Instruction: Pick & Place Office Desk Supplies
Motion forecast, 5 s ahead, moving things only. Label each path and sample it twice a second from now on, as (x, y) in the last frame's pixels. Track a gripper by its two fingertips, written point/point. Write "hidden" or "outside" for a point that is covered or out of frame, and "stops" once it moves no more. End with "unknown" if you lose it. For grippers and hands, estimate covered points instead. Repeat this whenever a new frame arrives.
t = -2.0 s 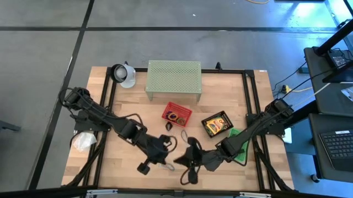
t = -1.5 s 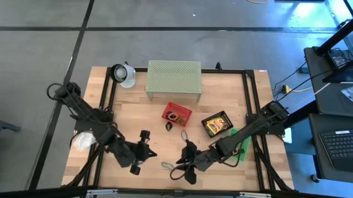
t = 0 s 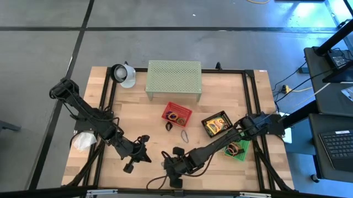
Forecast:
robot's left gripper: (151, 162)/(151, 162) (150, 163)/(150, 163) (150, 163)/(150, 163) (153, 160)/(153, 160) (158, 155)/(158, 155) (159, 153)/(159, 153) (160, 151)/(159, 151) (161, 149)/(161, 149) (162, 147)/(162, 147) (162, 144)/(162, 144) (163, 138)/(163, 138)
robot's right gripper: (170, 170)/(170, 167) (170, 169)/(171, 164) (171, 164)/(171, 162) (174, 159)/(174, 159) (197, 142)/(197, 142) (227, 142)/(227, 142) (238, 146)/(238, 146) (237, 146)/(237, 146) (235, 151)/(240, 147) (235, 148)/(241, 144) (236, 147)/(240, 144)

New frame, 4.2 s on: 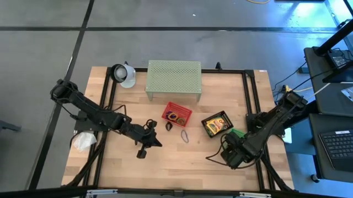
black hair tie: (169, 127) (169, 127) (169, 127) hidden hidden hidden hidden hidden hidden (174, 142) (178, 146)
robot's left gripper: (162, 146)/(162, 146) (163, 141)/(163, 142) (163, 138)/(163, 138) (168, 133)/(168, 134) (166, 132)/(163, 138) (169, 129)/(167, 134) (168, 130)/(166, 135) (169, 131)/(169, 133) (167, 136)/(167, 136) (173, 145)/(173, 145) (175, 149)/(175, 149)
robot's right gripper: (231, 150)/(237, 145) (240, 147)/(245, 143) (230, 152)/(234, 149) (214, 152)/(215, 150) (210, 148)/(211, 147) (210, 149)/(210, 148) (208, 151)/(209, 149) (208, 151)/(209, 150) (207, 152)/(208, 150) (202, 155)/(203, 153) (187, 151)/(190, 142)

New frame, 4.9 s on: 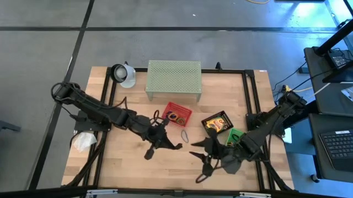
black hair tie: (178, 146) (178, 147) (179, 147) (177, 145) (185, 143) hidden hidden hidden hidden hidden hidden
robot's left gripper: (175, 148)/(175, 148) (175, 149)/(175, 149) (175, 150)/(175, 150) (176, 149)/(175, 149) (172, 139)/(170, 143) (170, 141)/(169, 145) (172, 144)/(170, 148) (172, 144)/(171, 148) (172, 144)/(171, 148) (180, 148)/(178, 152) (184, 141)/(182, 145)
robot's right gripper: (190, 153)/(192, 146) (181, 152)/(183, 142) (178, 147)/(180, 140) (178, 144)/(178, 144) (181, 142)/(181, 142) (218, 139)/(218, 139) (241, 144)/(241, 144) (240, 144)/(240, 144) (239, 147)/(244, 143) (226, 143)/(230, 140) (218, 145)/(220, 142)

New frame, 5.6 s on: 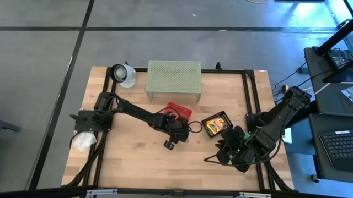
grey hair tie: (185, 136) hidden hidden hidden hidden hidden hidden hidden hidden hidden (179, 145)
robot's left gripper: (184, 134)/(181, 139) (185, 136)/(182, 140) (182, 141)/(182, 141) (178, 148)/(178, 148) (180, 147)/(179, 148) (182, 142)/(178, 148) (183, 140)/(178, 147) (180, 144)/(180, 145) stops
robot's right gripper: (216, 145)/(218, 142) (214, 147)/(216, 144) (212, 150)/(214, 147) (210, 150)/(212, 147) (206, 155)/(208, 151) (206, 155)/(208, 152) (205, 157)/(206, 153) (205, 157)/(206, 154) (204, 157)/(205, 153) (202, 156)/(203, 152) (189, 160)/(190, 156)

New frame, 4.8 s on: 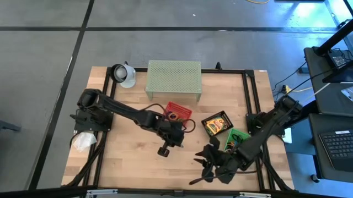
grey hair tie: (180, 144) (178, 150) (178, 153) (177, 154) (176, 155) (175, 156) (175, 156) (181, 156) hidden hidden hidden
robot's left gripper: (180, 146)/(180, 146) (178, 152)/(178, 152) (178, 154)/(178, 154) (178, 156)/(178, 156) (178, 156)/(178, 156) (178, 156)/(178, 156) (178, 155)/(178, 155) (179, 152)/(176, 157) (172, 150)/(169, 156) (181, 150)/(179, 155) (183, 155)/(181, 160)
robot's right gripper: (195, 159)/(196, 154) (184, 158)/(186, 151) (179, 158)/(182, 149) (178, 156)/(180, 149) (179, 152)/(179, 152) (179, 157)/(179, 157) (179, 156)/(179, 156) (179, 156)/(179, 156) (208, 145)/(208, 145) (235, 147)/(235, 147) (240, 146)/(240, 146)

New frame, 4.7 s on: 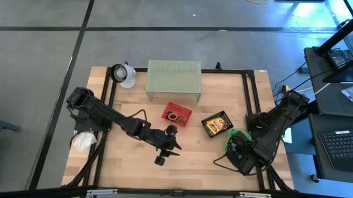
robot's left gripper: (182, 149)/(180, 154) (181, 152)/(179, 158) (180, 151)/(178, 156) (179, 153)/(177, 158) (179, 153)/(176, 158) (179, 153)/(176, 158) (179, 153)/(176, 158) (179, 153)/(176, 158) (178, 154)/(175, 159) stops
robot's right gripper: (238, 146)/(238, 146) (239, 144)/(239, 144) (238, 145)/(240, 143) (241, 150)/(246, 146) (242, 144)/(247, 140) (230, 151)/(234, 148) (222, 159)/(224, 154) (222, 162)/(224, 157) (223, 159)/(224, 154) stops

